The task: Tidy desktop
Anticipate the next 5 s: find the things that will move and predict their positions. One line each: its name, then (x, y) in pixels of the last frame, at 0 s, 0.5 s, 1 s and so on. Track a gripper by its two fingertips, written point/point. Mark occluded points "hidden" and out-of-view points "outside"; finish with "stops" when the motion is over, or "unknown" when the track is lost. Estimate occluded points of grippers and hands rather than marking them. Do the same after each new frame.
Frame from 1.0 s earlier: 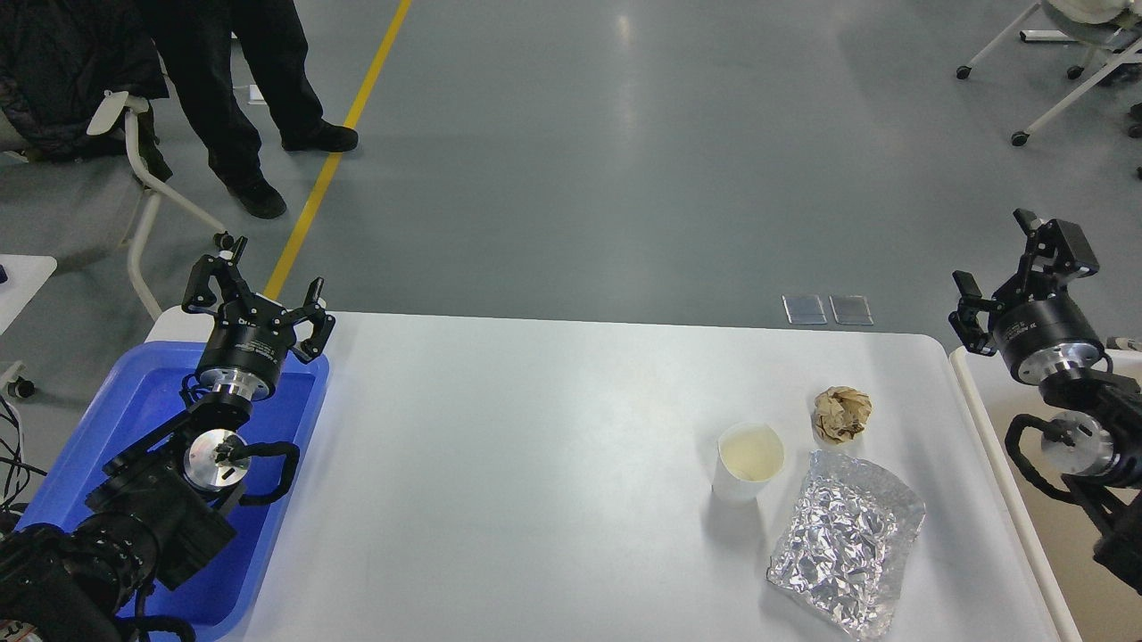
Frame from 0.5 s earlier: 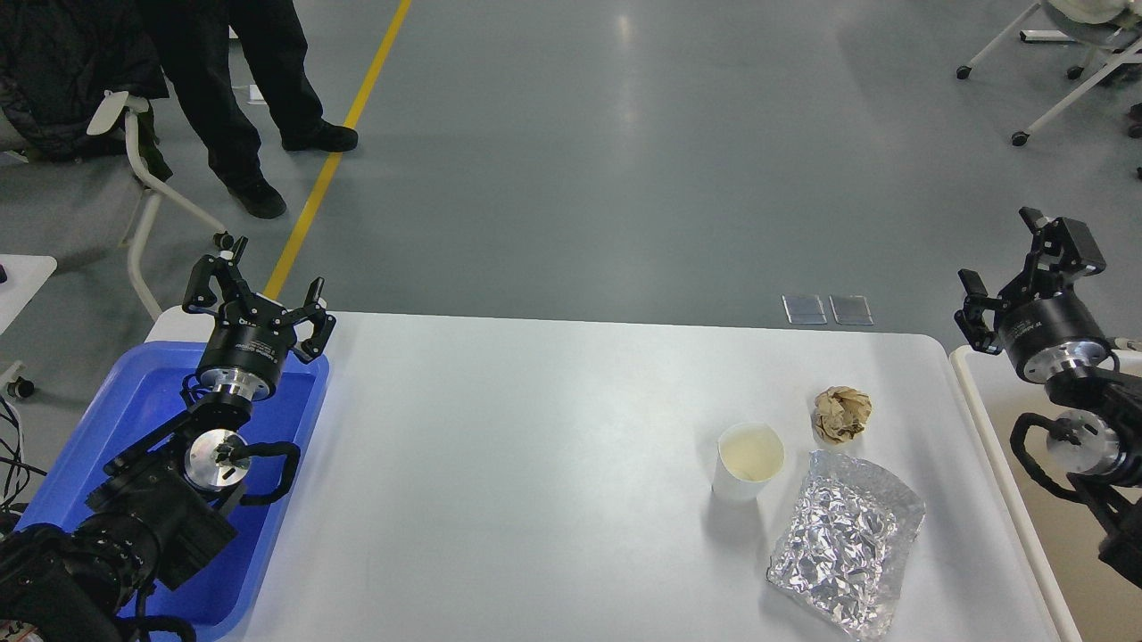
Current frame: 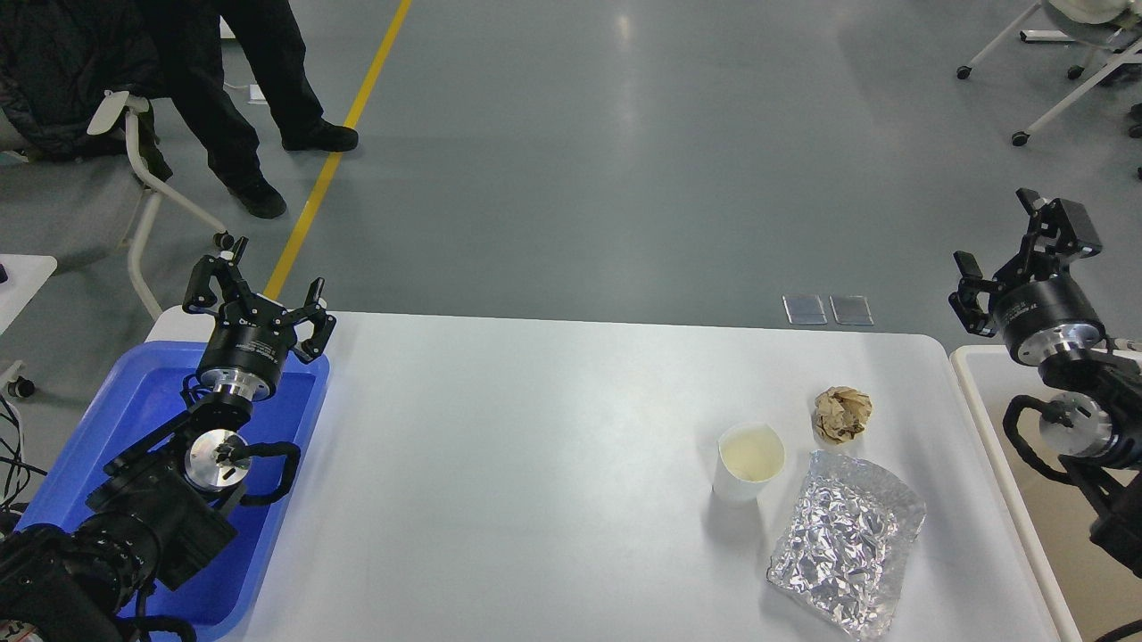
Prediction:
white paper cup: (748, 462) (748, 462) (748, 462) (748, 462) (748, 462) (748, 462) (756, 464) (786, 370) (816, 275) (1003, 176) hidden
robot's right gripper: (1044, 188)/(981, 244) (1045, 166)/(988, 227) (930, 190)/(942, 244) (817, 287)/(870, 292) (742, 400)/(791, 379) (738, 448)/(775, 431) (755, 443)/(755, 443) (744, 418)/(744, 418) (779, 287)/(779, 287) (996, 165)/(996, 165) outside

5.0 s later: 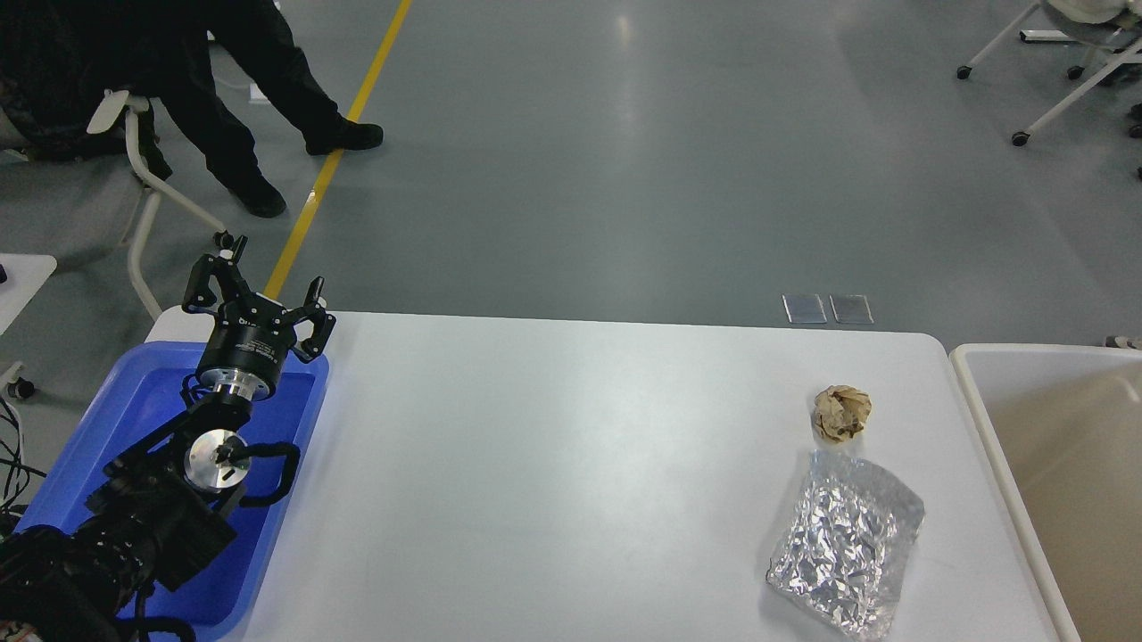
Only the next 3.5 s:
white paper cup: hidden hidden (1133, 449) (1117, 474) hidden hidden hidden hidden

